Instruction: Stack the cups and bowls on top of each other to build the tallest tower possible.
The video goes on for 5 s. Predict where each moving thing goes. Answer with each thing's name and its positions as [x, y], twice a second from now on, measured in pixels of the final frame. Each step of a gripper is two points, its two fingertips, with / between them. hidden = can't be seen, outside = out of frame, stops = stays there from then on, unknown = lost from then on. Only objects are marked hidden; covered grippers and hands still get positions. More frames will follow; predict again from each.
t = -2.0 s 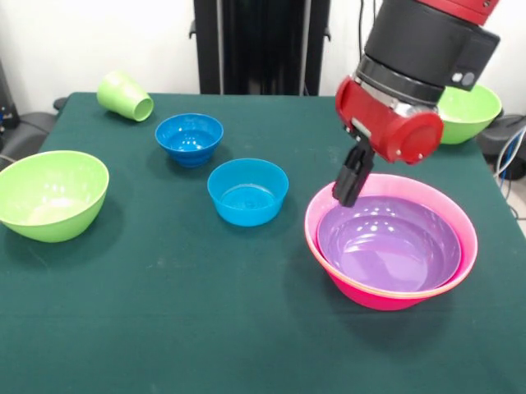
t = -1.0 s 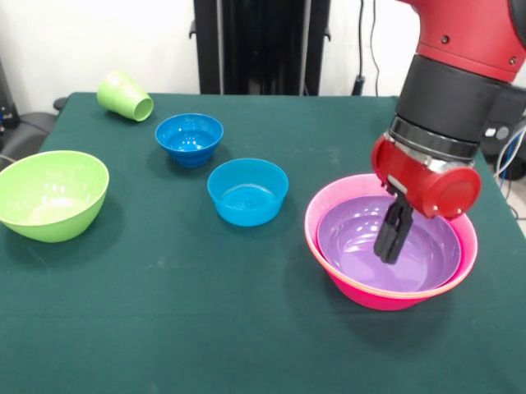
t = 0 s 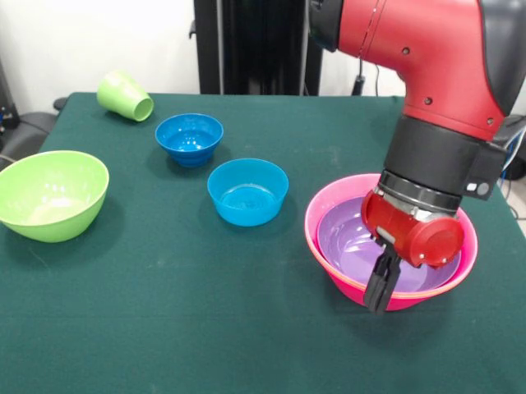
gripper: [370, 308]/[370, 308] [359, 312]/[359, 312] [354, 282]/[354, 282] [380, 234]/[380, 234] [395, 222]/[395, 222] [389, 229]/[389, 229] [385, 242]/[385, 242] [395, 255]/[395, 255] [394, 269]/[394, 269] [374, 283]/[374, 283] [360, 290]/[360, 290]

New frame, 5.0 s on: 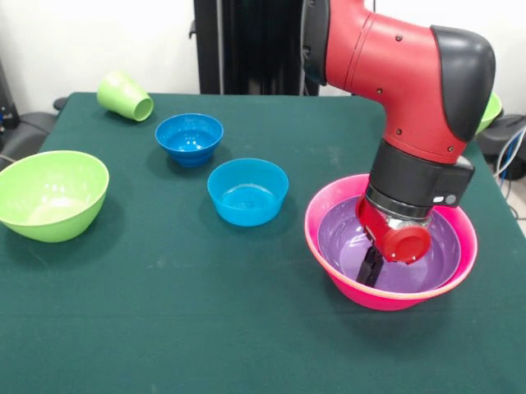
gripper: [360, 290]/[360, 290] [361, 290]/[361, 290] [360, 291]/[360, 291] [361, 292]/[361, 292] [352, 251]/[352, 251] [344, 139]/[344, 139] [284, 37]/[284, 37] [304, 13]/[304, 13] [334, 18]/[327, 9] [320, 36]/[311, 26] [270, 62]/[260, 52]

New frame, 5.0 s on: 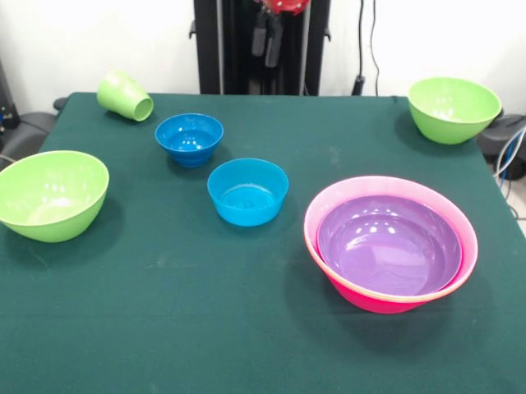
gripper: [273, 60]/[264, 50] [253, 77]/[241, 67] [242, 91]/[228, 81] [219, 102]/[203, 94] [191, 108]/[172, 104] [186, 120]/[165, 118] [187, 142]/[165, 141] [156, 139]/[133, 140] [133, 118]/[108, 120] [126, 123]/[100, 124] [137, 136]/[111, 138]

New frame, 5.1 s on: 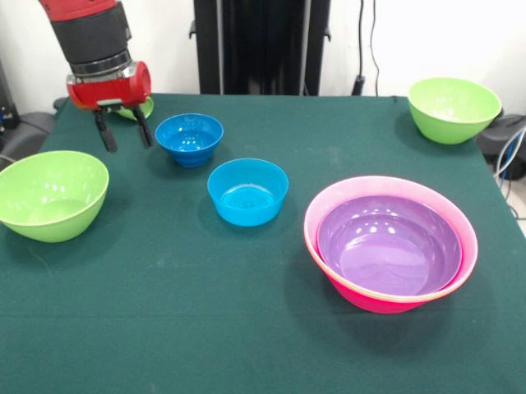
light green bowl: [51, 195] [51, 195] [51, 195] [51, 195] [51, 196] [53, 195] [50, 196] [35, 201] stops
gripper: [145, 143]/[119, 146] [147, 158]/[120, 162] [129, 165]/[100, 169] [90, 177]/[61, 181] [75, 208]/[47, 211] [87, 219]/[59, 222] [89, 221]/[61, 225] [97, 211]/[69, 214] [93, 193]/[64, 194] [96, 192]/[68, 193] [111, 206]/[84, 207]

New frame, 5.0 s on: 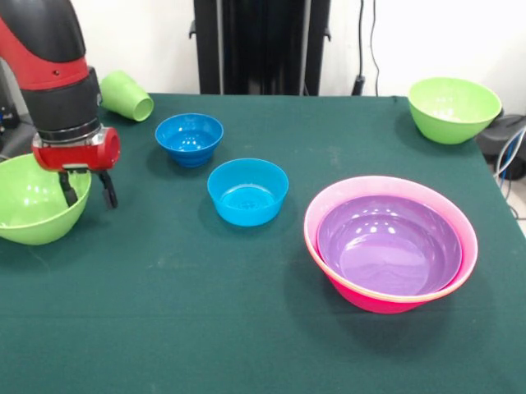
light green bowl: [35, 199] [37, 199] [29, 202] [27, 196] [43, 156] [74, 123] [130, 111] [202, 127] [244, 139] [251, 131] [255, 113]
gripper: [109, 205]/[82, 206] [109, 210]/[90, 211] [88, 215]/[79, 215] [82, 204]/[77, 204] [85, 155]/[85, 155] [111, 121]/[111, 121] [170, 109]/[170, 109] [238, 127]/[238, 127] [283, 145]/[283, 145] [286, 139]/[286, 139] [288, 115]/[288, 115]

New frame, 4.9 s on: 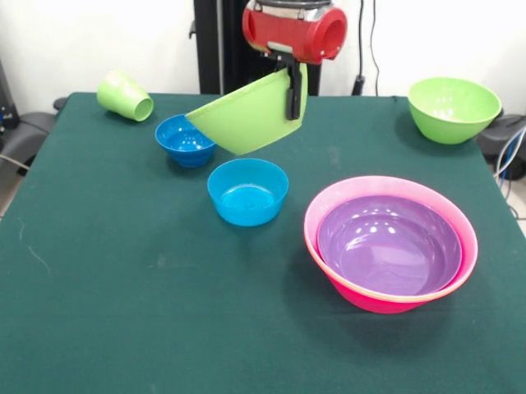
light green bowl: [251, 112] [270, 117] [288, 151] [284, 196] [298, 219] [327, 216] [358, 193] [393, 159] [421, 150] [418, 149] [401, 150]
gripper: [287, 117]/[287, 117] [305, 122]/[305, 122] [327, 160]/[327, 160] [315, 209]/[315, 209] [322, 235]/[322, 235] [354, 234]/[354, 234] [392, 208]/[392, 208] [433, 174]/[433, 174] [466, 160]/[466, 160] [462, 159]/[462, 159] [437, 163]/[432, 161]

